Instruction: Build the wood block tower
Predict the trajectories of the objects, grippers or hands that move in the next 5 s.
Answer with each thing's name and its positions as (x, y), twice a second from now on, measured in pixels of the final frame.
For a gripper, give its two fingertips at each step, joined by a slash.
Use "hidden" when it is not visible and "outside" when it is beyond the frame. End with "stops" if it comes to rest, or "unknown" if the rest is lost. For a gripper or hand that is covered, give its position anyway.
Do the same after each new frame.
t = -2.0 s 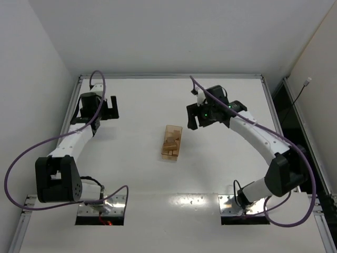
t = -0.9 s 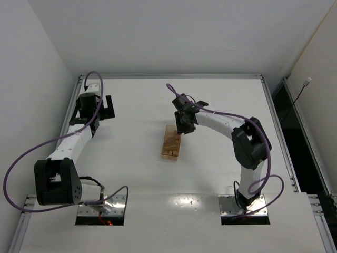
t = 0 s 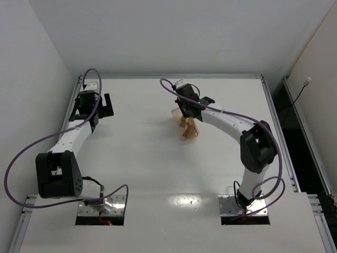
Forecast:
clear amber plastic box: (185, 123) hidden (184, 122) (173, 123) (173, 121) (174, 121) (171, 110) (174, 122) (173, 120) (172, 117) (172, 114)
flat wooden plank: (190, 128) hidden (186, 125) (177, 124) (177, 122) (178, 122) (175, 111) (180, 125) (178, 124) (177, 118) (178, 120)
flat wooden plank: (188, 130) hidden hidden (173, 123) (173, 121) (175, 122) (171, 110) (176, 121) (175, 121) (172, 119) (171, 117)
flat wooden plank: (192, 128) hidden hidden (175, 125) (175, 123) (177, 124) (173, 112) (177, 125) (174, 125) (173, 123) hidden
flat wooden plank: (187, 131) hidden hidden (171, 126) (171, 125) (172, 125) (169, 115) (171, 127) (172, 135) (172, 135) hidden
thick darker wooden block: (190, 132) hidden (193, 129) (183, 126) (184, 123) (185, 124) (182, 114) (183, 137) stops
marked wooden cube: (183, 123) hidden (186, 129) (178, 127) (178, 124) (179, 125) (176, 115) hidden hidden hidden hidden
plain wooden cube: (184, 125) hidden hidden hidden (168, 121) (169, 121) (166, 116) hidden hidden hidden hidden
robot's left gripper: (92, 112)/(110, 109) (88, 111)/(106, 107) (79, 114)/(96, 108) (76, 114)/(93, 108) (77, 113)/(94, 107) (79, 113)/(95, 107) (80, 112)/(97, 105) (81, 110)/(97, 103) (82, 110)/(98, 103) (84, 111)/(100, 104) (86, 111)/(101, 104)
robot's right gripper: (186, 111)/(186, 111) (176, 112)/(176, 112) (174, 116)/(174, 116) (163, 123)/(163, 123) (163, 120)/(163, 120) (164, 121)/(164, 121) (160, 111)/(160, 111) (162, 121)/(162, 121) (163, 124)/(163, 124) (160, 121)/(160, 121) (162, 122)/(162, 122)

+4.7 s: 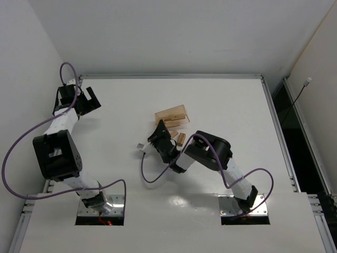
clear amber plastic box: (172, 116) (172, 112) (171, 107) (171, 102) (171, 102) (185, 97) (211, 88) (231, 88) (252, 91) (248, 100) (247, 101)
flat wooden plank: (177, 118) (179, 121) (181, 125) (182, 128) (182, 128) (182, 128) hidden (182, 128) stops
flat wooden plank: (172, 119) (171, 115) (169, 112) (168, 108) hidden hidden (166, 134) stops
flat wooden plank: (173, 124) hidden hidden hidden hidden (173, 136) stops
flat wooden plank: (172, 135) hidden hidden hidden hidden (166, 148) stops
robot's left gripper: (85, 111)/(100, 104) (86, 111)/(101, 104) (87, 110)/(101, 103) (87, 110)/(102, 103) (88, 110)/(102, 103) (89, 109)/(104, 102) (93, 106)/(109, 101) (95, 105)/(111, 100) stops
robot's right gripper: (161, 121)/(161, 121) (163, 118)/(163, 118) (164, 119)/(164, 119) (159, 106)/(159, 106) (158, 108)/(158, 108) (163, 97)/(163, 97) (205, 64)/(205, 64) (227, 90)/(227, 90) (263, 81)/(263, 81) (251, 89)/(253, 89) (235, 86)/(245, 82)

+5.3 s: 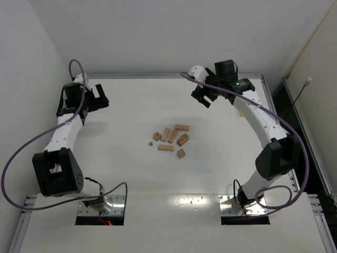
flat wooden plank: (182, 128) (182, 128) (182, 128) (182, 128) (182, 129) (186, 93) (186, 89) stops
robot's left gripper: (93, 104)/(109, 100) (93, 109)/(110, 106) (92, 109)/(109, 107) (93, 110)/(110, 107) (93, 110)/(110, 108) (100, 110)/(117, 108) (101, 109)/(118, 107) (102, 108)/(119, 107) (102, 106)/(119, 105) (103, 103)/(119, 101) (103, 102)/(119, 100)
robot's right gripper: (199, 99)/(206, 86) (187, 125)/(188, 114) (181, 128)/(181, 118) (180, 130)/(180, 122) (181, 129)/(181, 127) (189, 131)/(189, 131) (184, 98)/(191, 89) (189, 83)/(198, 79) (178, 76)/(188, 74) (182, 78)/(190, 77) (183, 81)/(190, 81)

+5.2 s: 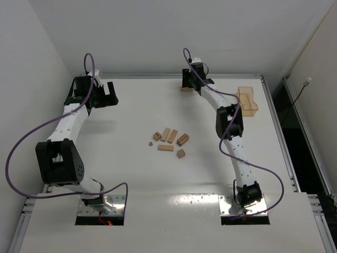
flat wooden plank: (186, 89) (186, 89) (185, 89) (184, 89) (184, 89) (184, 89) (184, 89) (184, 89) (184, 89) (183, 90) (180, 94)
robot's left gripper: (102, 102)/(118, 100) (101, 102)/(117, 99) (103, 101)/(119, 98) (108, 106)/(122, 102) (110, 106)/(124, 103) (110, 109)/(123, 105) (111, 110)/(124, 105) (112, 112)/(125, 108) stops
robot's right gripper: (183, 82)/(191, 82) (185, 84)/(193, 84) (184, 89)/(192, 89) (179, 92)/(185, 92) (176, 68)/(183, 69) (174, 78)/(181, 84) (175, 82)/(184, 92) (170, 80)/(180, 90) (172, 71)/(181, 81) (175, 73)/(183, 84) (170, 91)/(179, 101)

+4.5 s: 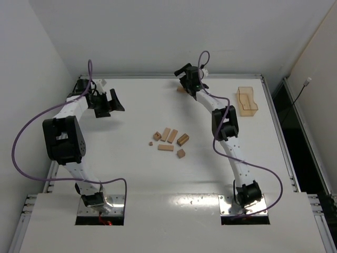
flat wooden plank: (183, 90) (180, 94) (177, 99) (177, 99) (177, 99) (177, 98) (179, 99) (195, 120) (205, 138) (199, 139) (199, 139)
robot's left gripper: (112, 114)/(125, 109) (113, 114)/(125, 109) (112, 112)/(124, 108) (112, 113)/(125, 108) (112, 112)/(125, 107) (112, 112)/(124, 107) (111, 112)/(123, 106) (114, 113)/(127, 108) (121, 123)/(135, 118) (124, 128)/(137, 124) (152, 122)/(167, 126)
robot's right gripper: (174, 73)/(182, 84) (169, 92)/(179, 103) (163, 86)/(175, 90) (170, 93)/(184, 91) (172, 97)/(182, 97) (173, 100)/(178, 100) (178, 102)/(180, 102) (202, 127)/(205, 127) (204, 142)/(207, 141) (192, 141)/(206, 138) (213, 109)/(231, 102)

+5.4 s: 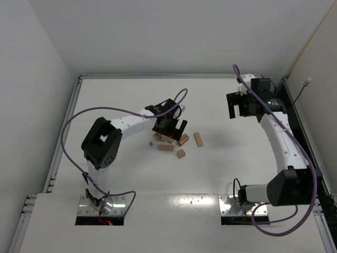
flat wooden plank: (166, 134) (166, 134) (166, 135) (170, 130) (173, 119) (170, 113) stops
flat wooden plank: (173, 136) (173, 136) (172, 136) (175, 131) (177, 120) (174, 113) stops
robot's left gripper: (165, 134)/(180, 140) (165, 131)/(179, 136) (166, 135)/(176, 138) (172, 132)/(178, 134) (171, 119)/(178, 119) (170, 112)/(177, 112) (164, 115)/(178, 115) (158, 105)/(170, 117) (159, 139)/(162, 153) (165, 144)/(166, 158) (167, 146)/(167, 156)
robot's right gripper: (230, 112)/(248, 108) (231, 117)/(249, 115) (232, 117)/(251, 116) (233, 116)/(251, 116) (232, 116)/(249, 118) (230, 116)/(247, 119) (230, 117)/(246, 119) (228, 121)/(244, 118) (228, 130)/(242, 121) (232, 129)/(247, 122) (232, 129)/(247, 122)

